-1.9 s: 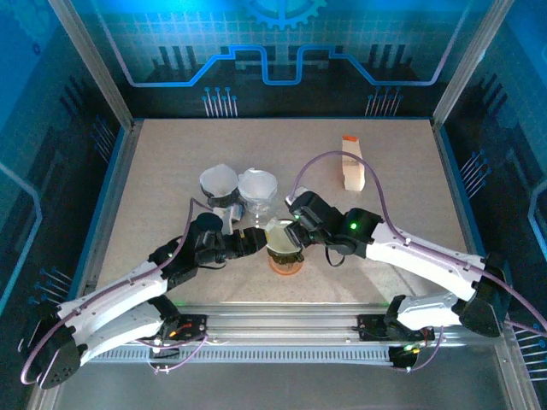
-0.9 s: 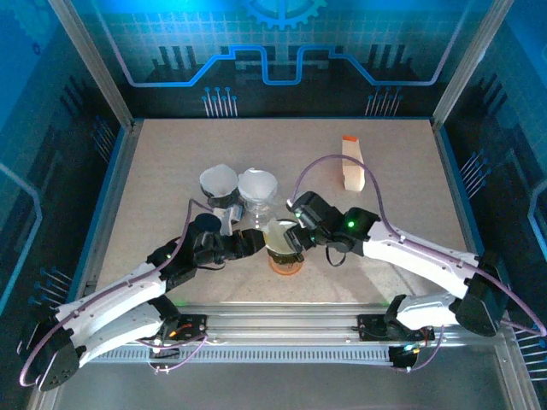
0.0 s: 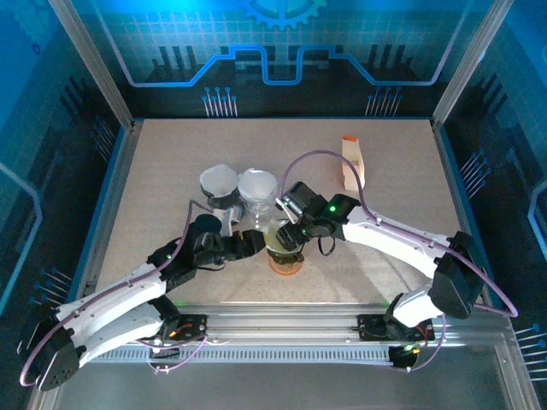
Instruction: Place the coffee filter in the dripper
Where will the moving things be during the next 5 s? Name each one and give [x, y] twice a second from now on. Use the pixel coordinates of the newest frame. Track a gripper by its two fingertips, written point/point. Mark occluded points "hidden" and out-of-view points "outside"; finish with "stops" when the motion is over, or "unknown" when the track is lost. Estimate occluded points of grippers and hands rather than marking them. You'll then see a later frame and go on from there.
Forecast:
robot's right gripper: [285, 238]/[304, 224] [285, 240]/[303, 227] [285, 240]/[302, 227] [285, 233]/[304, 219] [297, 233]/[317, 220] [292, 231]/[311, 217] [285, 226]/[303, 213] [288, 226]/[307, 212] [293, 235]/[312, 222] [279, 247]/[293, 230] [269, 266]/[279, 249]

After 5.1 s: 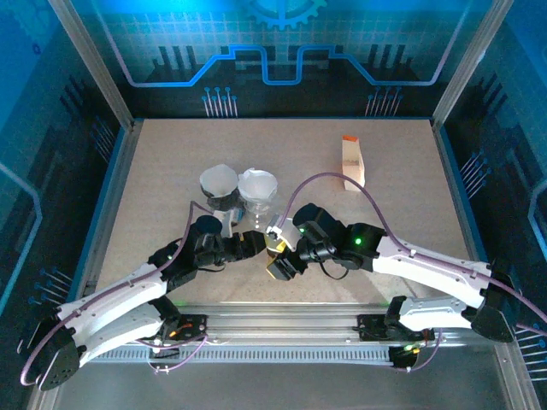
robot's right gripper: [269, 267]/[279, 250] [269, 267]/[278, 251] [267, 266]/[276, 251] [287, 235]/[298, 225] [299, 227]/[308, 221] [298, 226]/[310, 218] [284, 222]/[299, 209] [281, 219]/[295, 207] [280, 220]/[297, 205] [279, 224]/[294, 210] [284, 223]/[301, 210]

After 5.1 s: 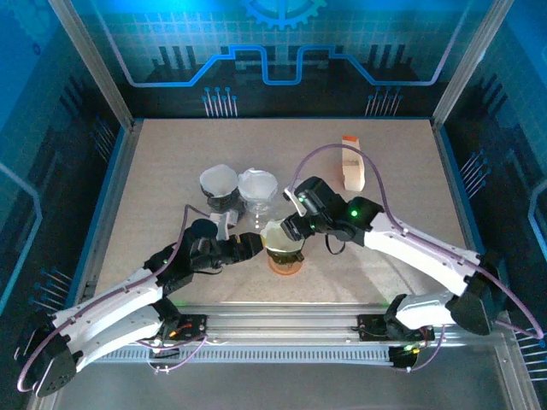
robot's left gripper: [254, 245]/[265, 242] [255, 245]/[265, 242] [253, 245]/[265, 241] [250, 238]/[263, 234] [207, 216]/[218, 211] [175, 211]/[181, 202] [143, 215]/[160, 192] [138, 209]/[165, 192] [142, 202]/[171, 190] [157, 199]/[186, 190] [162, 194]/[191, 187]
robot's right gripper: [288, 224]/[305, 211] [300, 234]/[317, 224] [300, 231]/[319, 218] [300, 227]/[320, 214] [304, 226]/[324, 214] [305, 225]/[325, 212] [310, 225]/[340, 210] [311, 225]/[340, 211] [312, 226]/[342, 211] [315, 224]/[344, 210] [319, 220]/[349, 208]

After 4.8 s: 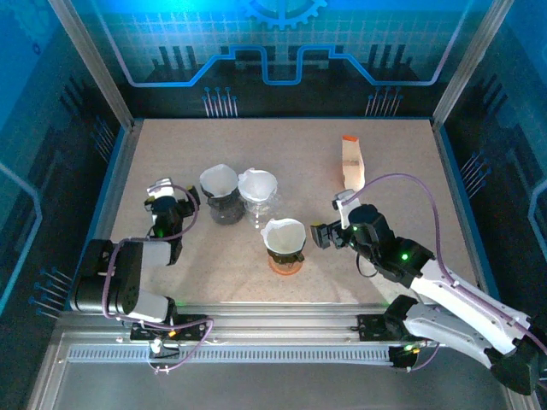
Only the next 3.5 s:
robot's right gripper: [316, 223]/[346, 210] [320, 219]/[350, 207] [344, 202]/[376, 202] [367, 199]/[398, 201] [357, 191]/[386, 189] stops

